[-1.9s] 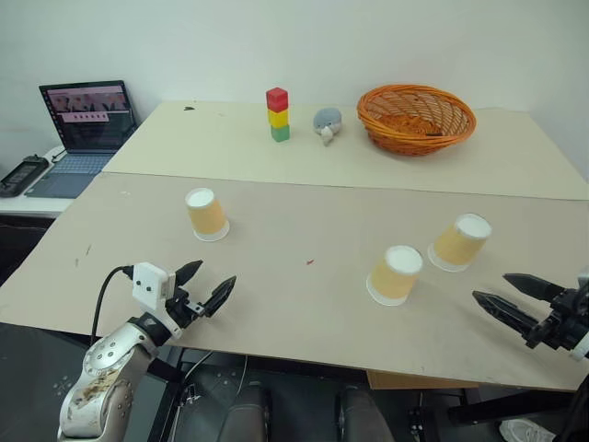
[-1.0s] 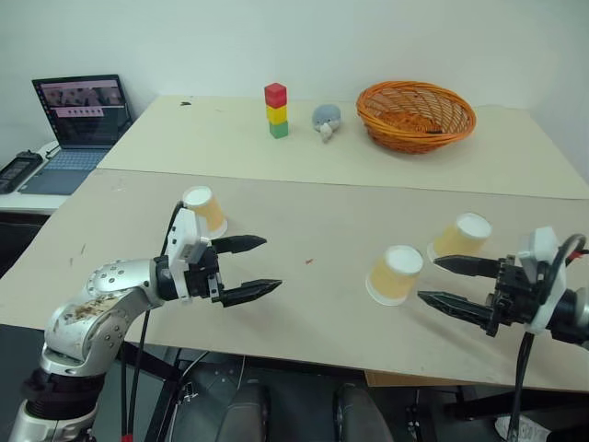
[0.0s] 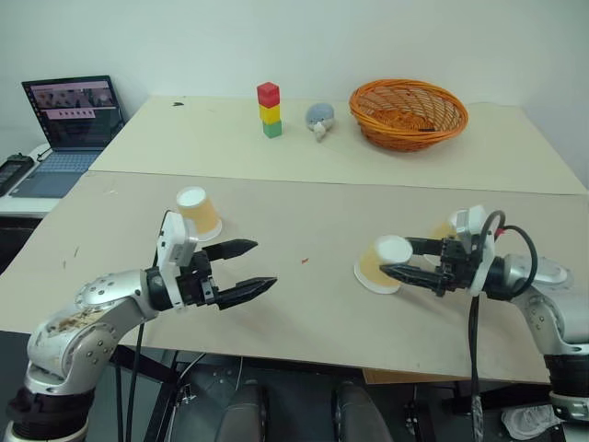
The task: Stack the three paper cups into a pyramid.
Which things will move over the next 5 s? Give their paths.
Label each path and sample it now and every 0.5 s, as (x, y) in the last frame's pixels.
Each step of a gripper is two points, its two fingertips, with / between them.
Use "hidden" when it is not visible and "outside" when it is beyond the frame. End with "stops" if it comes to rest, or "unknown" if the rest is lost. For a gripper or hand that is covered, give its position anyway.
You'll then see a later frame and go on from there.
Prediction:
yellow paper cup: (383, 264) (318, 232) (276, 237) (267, 244) (270, 245) (273, 245) (275, 245) stops
yellow paper cup: (199, 214) (193, 215) (189, 216) (184, 217) (186, 216) (191, 215) (193, 215) (195, 214) stops
left gripper: (258, 243)/(277, 279) (206, 259)/(227, 277) (204, 267)/(225, 284) (209, 263)/(230, 280) (228, 265)/(245, 285) (258, 266)/(269, 297) (284, 268)/(290, 311) (293, 257)/(300, 302) (297, 242)/(308, 287) (291, 237)/(304, 279) (285, 231)/(300, 271)
right gripper: (390, 239)/(379, 268) (328, 209)/(318, 237) (283, 215)/(274, 241) (268, 216)/(259, 245) (325, 175)/(313, 207) (419, 148)/(394, 178) (478, 227)/(447, 246) (490, 234)/(457, 251) (485, 225)/(453, 240) (476, 220)/(450, 233) (467, 215)/(446, 227)

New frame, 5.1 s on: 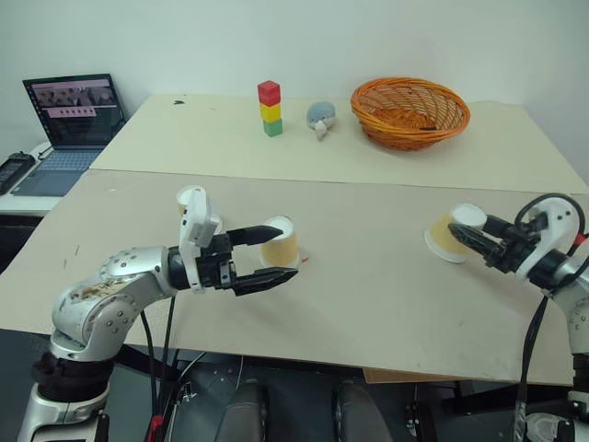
yellow paper cup: (455, 234) (420, 195) (341, 238) (327, 243) (319, 243) (316, 245) (316, 248) (317, 248) (325, 248) stops
left gripper: (283, 231)/(298, 271) (233, 241)/(248, 272) (230, 250)/(248, 279) (230, 245)/(249, 273) (233, 245)/(252, 273) (234, 241)/(254, 267) (237, 233)/(255, 255) (204, 230)/(225, 238) (170, 213)/(201, 213) (166, 203)/(199, 202) (178, 197)/(213, 199)
right gripper: (467, 215)/(447, 225) (440, 175)/(417, 192) (350, 211)/(341, 239) (335, 217)/(327, 244) (327, 218)/(319, 243) (336, 211)/(328, 237) (367, 192)/(360, 218) (391, 197)/(384, 227) (383, 208)/(376, 242) (392, 191)/(380, 226) (392, 190)/(380, 227)

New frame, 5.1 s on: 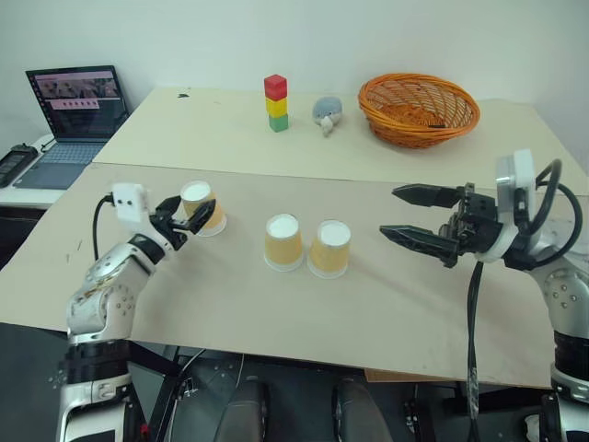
yellow paper cup: (203, 208) (211, 208) (209, 189) (264, 175) (303, 185) (303, 204) (304, 202) (306, 199) (306, 204) (316, 205) (314, 205)
left gripper: (181, 195)/(216, 199) (192, 191)/(223, 196) (193, 173)/(223, 176) (252, 150)/(275, 166) (296, 157)/(312, 181) (301, 180)/(313, 203) (299, 173)/(312, 196) (298, 163)/(314, 188) (257, 85)/(271, 88) (164, 156)/(172, 151) (155, 188)/(181, 178)
right gripper: (391, 192)/(379, 228) (399, 186)/(386, 222) (400, 189)/(386, 224) (404, 188)/(388, 224) (407, 188)/(391, 225) (410, 190)/(393, 227) (413, 189)/(395, 225) (414, 189)/(397, 224) (418, 181)/(400, 215) (458, 193)/(428, 213) (457, 218)/(424, 231)

